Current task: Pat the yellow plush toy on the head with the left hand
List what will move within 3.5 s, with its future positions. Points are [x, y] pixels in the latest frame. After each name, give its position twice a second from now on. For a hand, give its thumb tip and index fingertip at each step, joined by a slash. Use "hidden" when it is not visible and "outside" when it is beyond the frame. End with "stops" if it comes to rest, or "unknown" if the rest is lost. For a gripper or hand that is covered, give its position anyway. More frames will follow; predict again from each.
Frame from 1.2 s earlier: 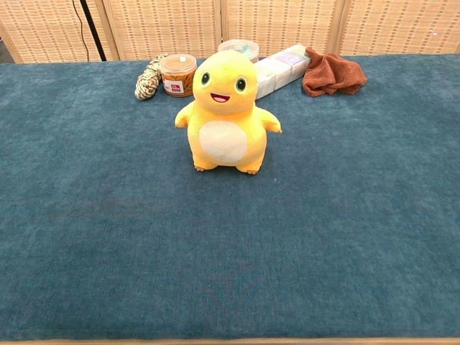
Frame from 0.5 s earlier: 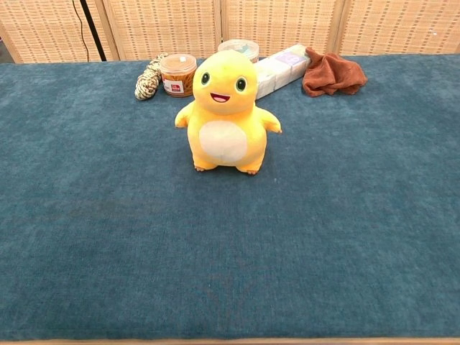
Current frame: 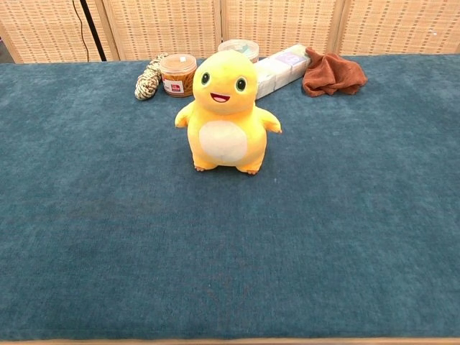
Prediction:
left robot hand: outside outside outside [283, 39]/[266, 3] [287, 68]/[270, 34] [290, 88]/[274, 54] [295, 85]/[279, 50] outside

